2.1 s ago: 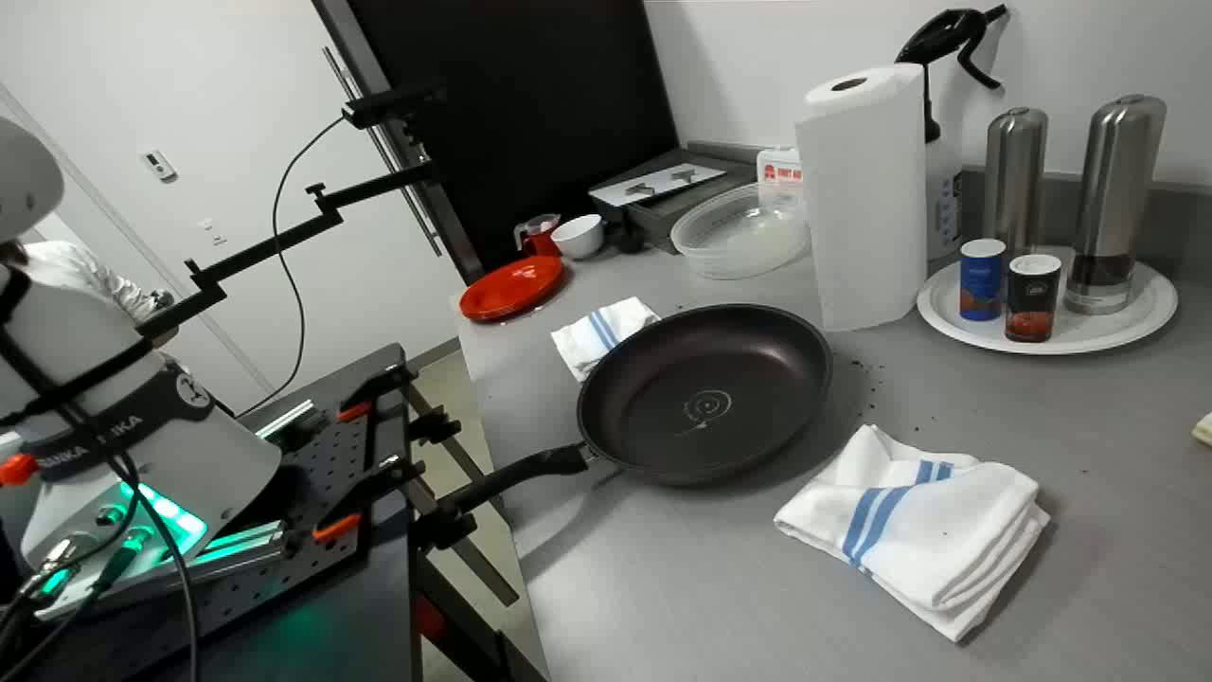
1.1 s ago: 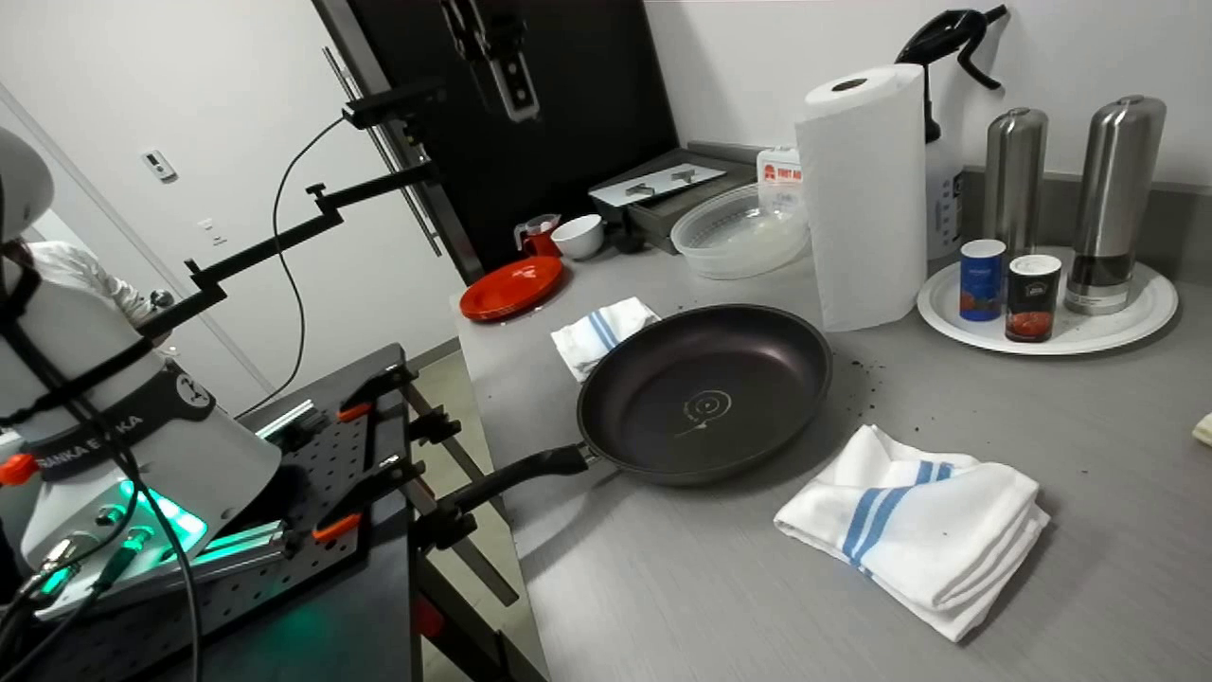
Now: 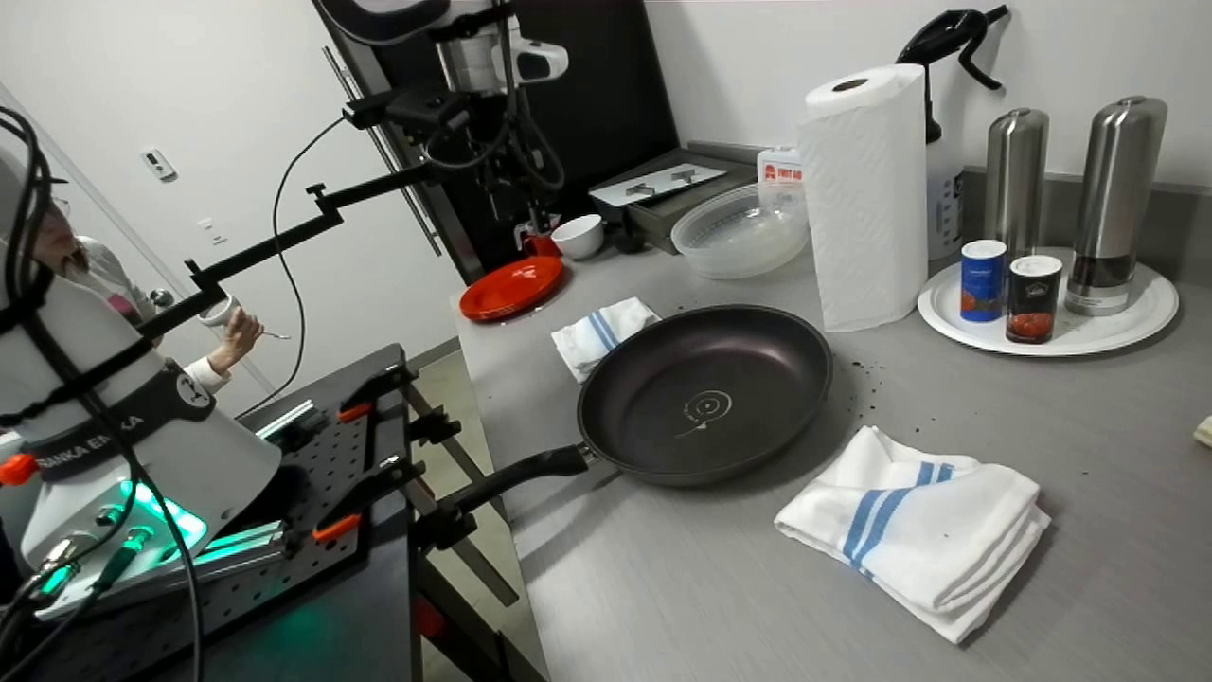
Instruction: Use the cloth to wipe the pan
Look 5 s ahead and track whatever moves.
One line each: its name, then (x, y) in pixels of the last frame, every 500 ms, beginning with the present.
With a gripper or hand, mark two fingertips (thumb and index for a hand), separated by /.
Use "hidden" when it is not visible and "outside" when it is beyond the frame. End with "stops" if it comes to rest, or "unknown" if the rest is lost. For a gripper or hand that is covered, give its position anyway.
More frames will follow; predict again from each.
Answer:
human hand: (239, 313)/(256, 318) (276, 314)/(291, 318) (304, 318)/(319, 322) (311, 324)/(327, 333) (309, 335)/(324, 345) (310, 336)/(325, 346) (311, 337)/(326, 347) (311, 339)/(326, 349) (309, 338)/(324, 348) (293, 333)/(308, 342) (250, 321)/(265, 328)
gripper: (545, 233)/(509, 219) (548, 271)/(514, 256) (572, 287)/(542, 271) (608, 300)/(575, 287) (619, 316)/(583, 305) (620, 329)/(582, 321) (623, 333)/(583, 329) (622, 336)/(595, 336) (618, 333)/(612, 333) (618, 333)/(612, 333) (626, 325)/(620, 325)

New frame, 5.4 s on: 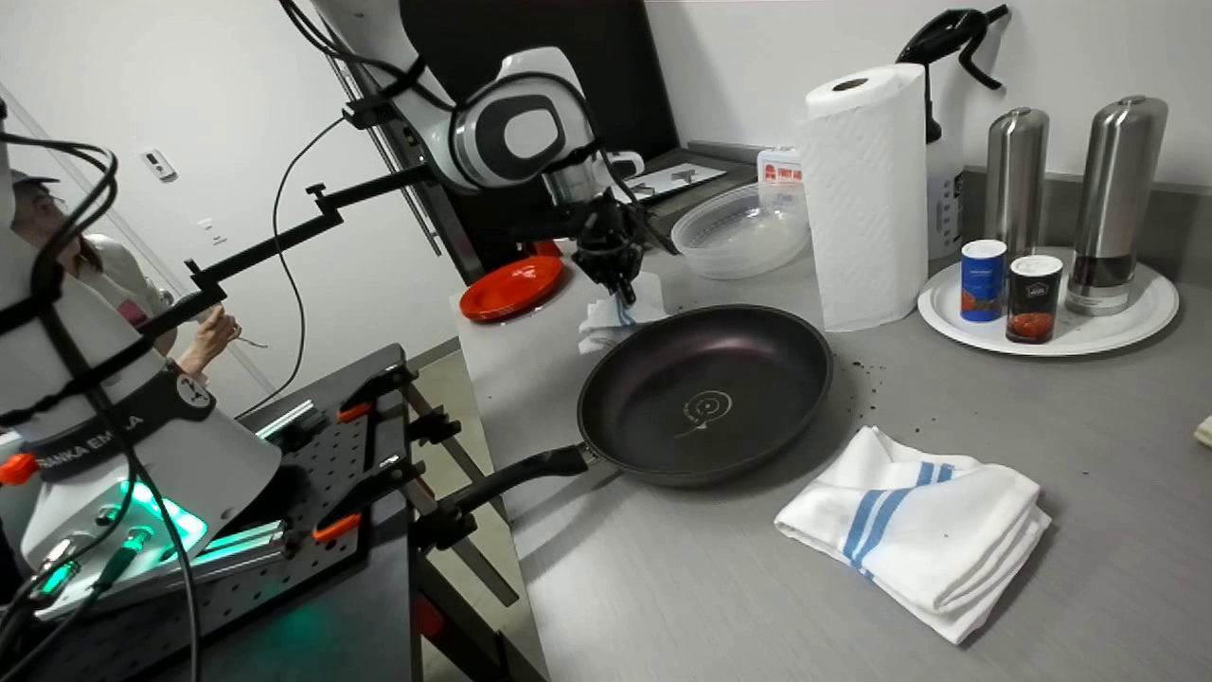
white cloth with blue stripes: (623, 316) (635, 270) (669, 263) (702, 267) (738, 294) (763, 324) (760, 364) (748, 387) (734, 408) (735, 422) (752, 430)
human hand: (216, 311)/(231, 316) (164, 336)/(178, 339) outside (178, 343)/(193, 341) (186, 363)/(201, 369) outside outside outside outside outside outside
gripper: (631, 303)/(625, 303) (639, 251)/(633, 251) (674, 239)/(667, 239) (706, 243)/(699, 243) (738, 270)/(732, 271) (764, 298)/(758, 299) (765, 335)/(758, 336) (744, 353)/(738, 351) (734, 384)/(729, 382) (741, 419)/(735, 417) (772, 436)/(766, 434)

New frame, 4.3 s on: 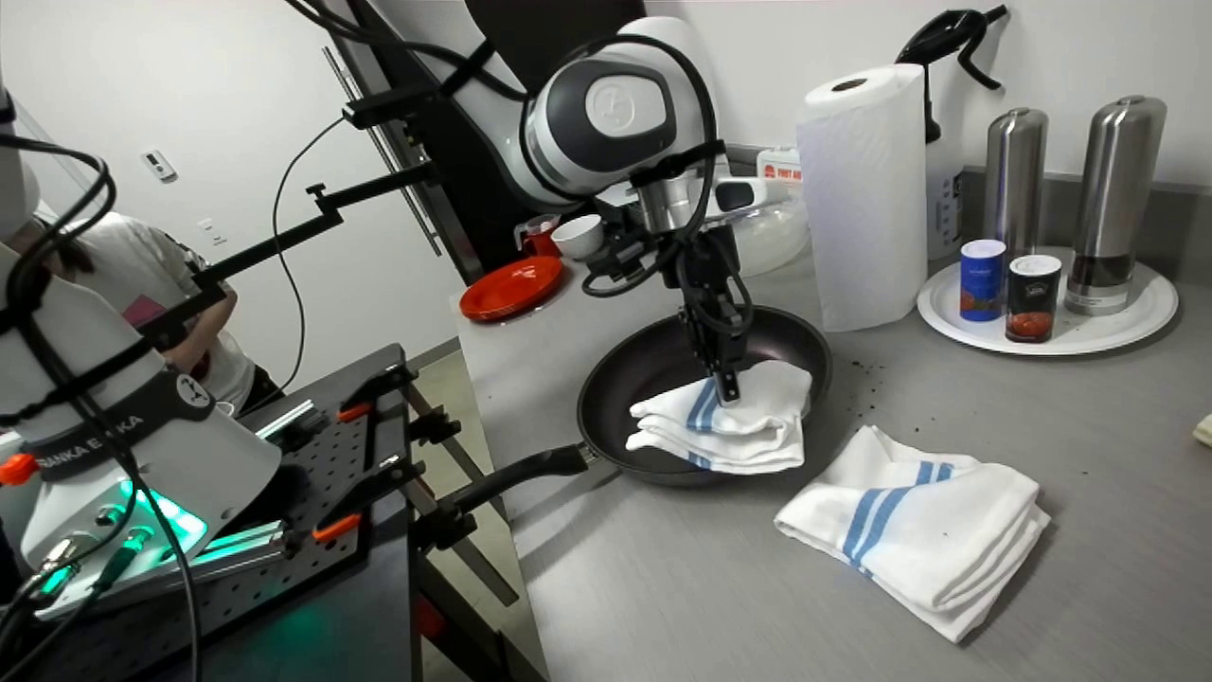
white cloth with blue stripes: (727, 419) (744, 427) (761, 435) (757, 420) (750, 401) (730, 392) (712, 385) (693, 379) (670, 369) (656, 347) (670, 318)
human hand: outside outside outside outside outside outside outside outside outside (226, 389)/(239, 390) (204, 360)/(219, 367)
gripper: (733, 403)/(728, 400) (758, 434)/(753, 431) (784, 440)/(778, 438) (778, 430)/(773, 427) (756, 395)/(751, 392) (732, 386)/(729, 382) (714, 376)/(711, 373) (695, 372)/(694, 367) (673, 363)/(672, 358) (657, 337)/(656, 332) (675, 310)/(674, 304)

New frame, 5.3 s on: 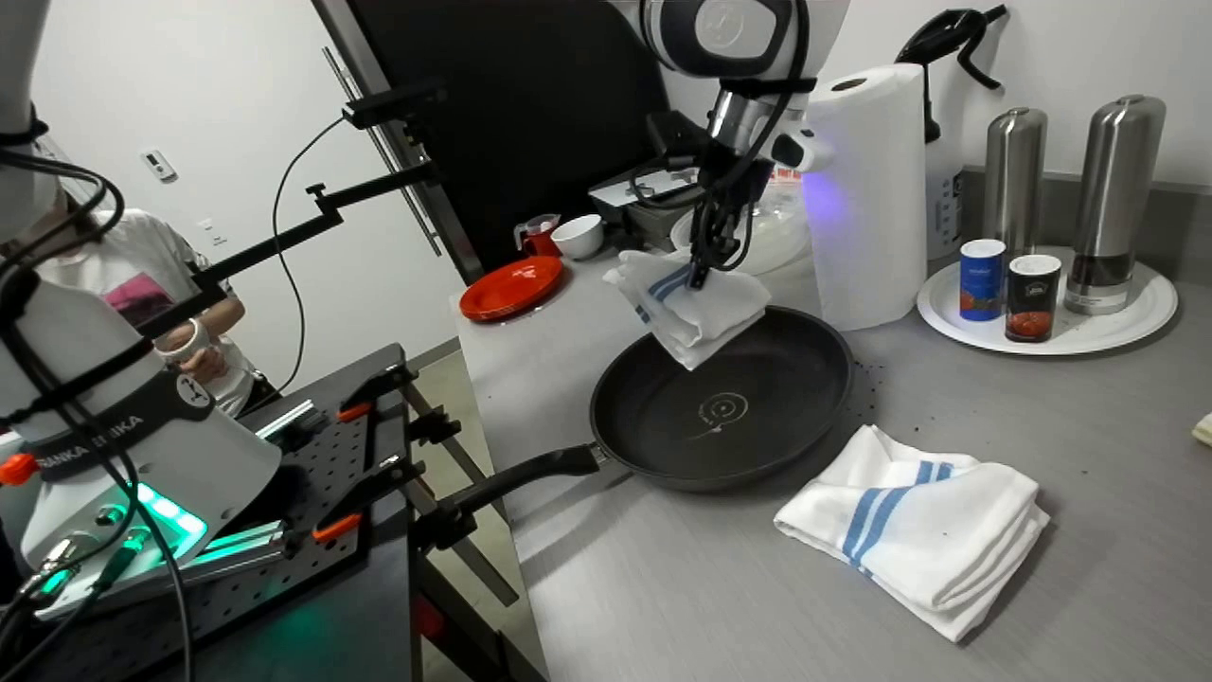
white cloth with blue stripes: (687, 305) (685, 249) (653, 233) (638, 259) (610, 279) (594, 282) (589, 277) (601, 292) (614, 307) (617, 335) (617, 335)
human hand: (199, 335)/(216, 347) (216, 313)/(231, 316) (218, 314)/(233, 318) (243, 317)/(258, 321) (267, 312)/(281, 317) (280, 306)/(293, 313) (286, 301)/(299, 311) (291, 310)/(304, 318) (295, 318)/(309, 326) (294, 318)/(308, 325) (280, 307)/(292, 314)
gripper: (694, 292)/(692, 288) (693, 232)/(688, 229) (656, 221)/(650, 218) (646, 244)/(641, 241) (613, 273)/(607, 270) (591, 279)/(586, 277) (590, 267)/(584, 267) (610, 277)/(604, 277) (613, 299)/(607, 299) (615, 303)/(596, 303) (620, 296)/(580, 298)

